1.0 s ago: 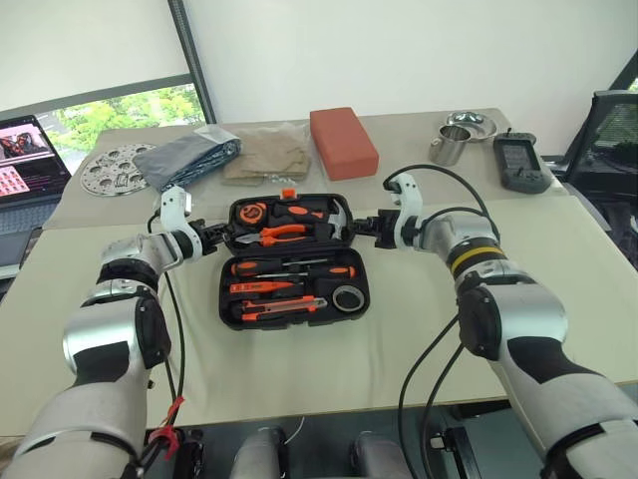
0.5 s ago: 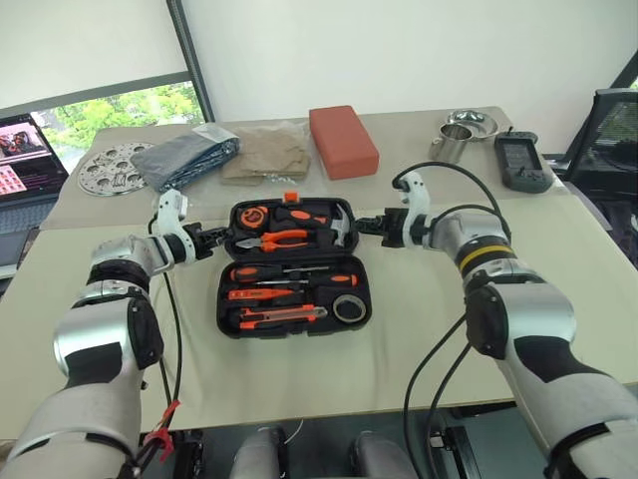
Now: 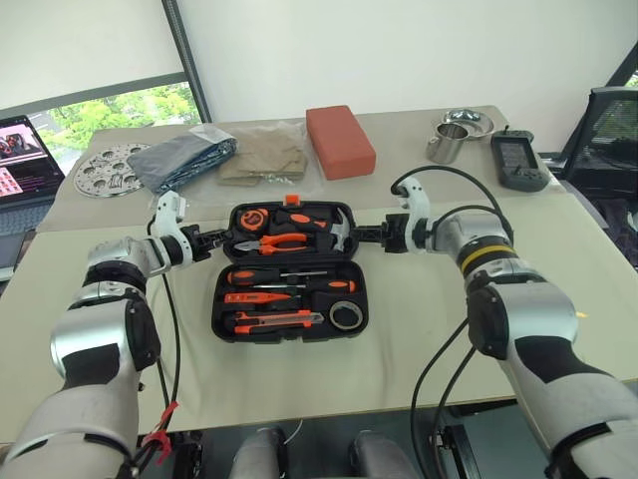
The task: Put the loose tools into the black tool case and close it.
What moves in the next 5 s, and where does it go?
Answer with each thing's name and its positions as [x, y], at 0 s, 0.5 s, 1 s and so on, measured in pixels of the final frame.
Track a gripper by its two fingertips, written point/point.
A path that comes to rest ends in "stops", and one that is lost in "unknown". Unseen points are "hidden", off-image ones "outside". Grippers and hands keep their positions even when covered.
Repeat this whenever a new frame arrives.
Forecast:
black tool case: [290, 271] [290, 274] [291, 270] [292, 263] [291, 254] [291, 261] [294, 286] [295, 284] [295, 274] [299, 257] [303, 253]
left gripper: [233, 234]/[231, 239] [232, 236]/[230, 241] [227, 233]/[226, 238] [223, 228]/[223, 233] [223, 221]/[224, 226] [204, 228]/[210, 241] [159, 247]/[175, 281] [179, 240]/[203, 277] [266, 230]/[277, 267] [282, 237]/[290, 273] [281, 236]/[291, 269]
right gripper: [352, 231]/[351, 236] [355, 230]/[354, 235] [357, 225]/[356, 230] [360, 220]/[358, 225] [363, 217]/[362, 223] [380, 235]/[378, 246] [413, 278]/[410, 302] [397, 294]/[392, 314] [349, 301]/[343, 308] [353, 281]/[342, 290] [345, 284]/[328, 296]

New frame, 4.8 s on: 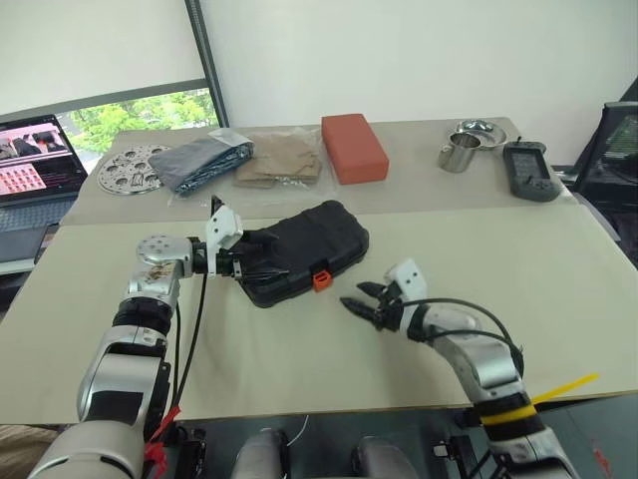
black tool case: [301, 253] [307, 252] [310, 252] [313, 251] [314, 250] [314, 250] [314, 250] [311, 250] [300, 249] [292, 249] [292, 249]
left gripper: [280, 237]/[289, 271] [283, 234]/[295, 266] [286, 233]/[298, 266] [291, 230]/[304, 265] [292, 230]/[305, 264] [293, 230]/[306, 263] [293, 230]/[306, 263] [291, 228]/[304, 263] [296, 227]/[309, 262] [301, 231]/[312, 266] [302, 233]/[313, 267]
right gripper: [356, 285]/[339, 298] [328, 281]/[312, 292] [329, 281]/[319, 287] [334, 279]/[326, 284] [333, 277]/[325, 283] [339, 278]/[327, 286] [342, 275]/[334, 280] [338, 273]/[333, 277] [333, 271]/[328, 275] [327, 273]/[321, 277] [328, 277]/[322, 281]

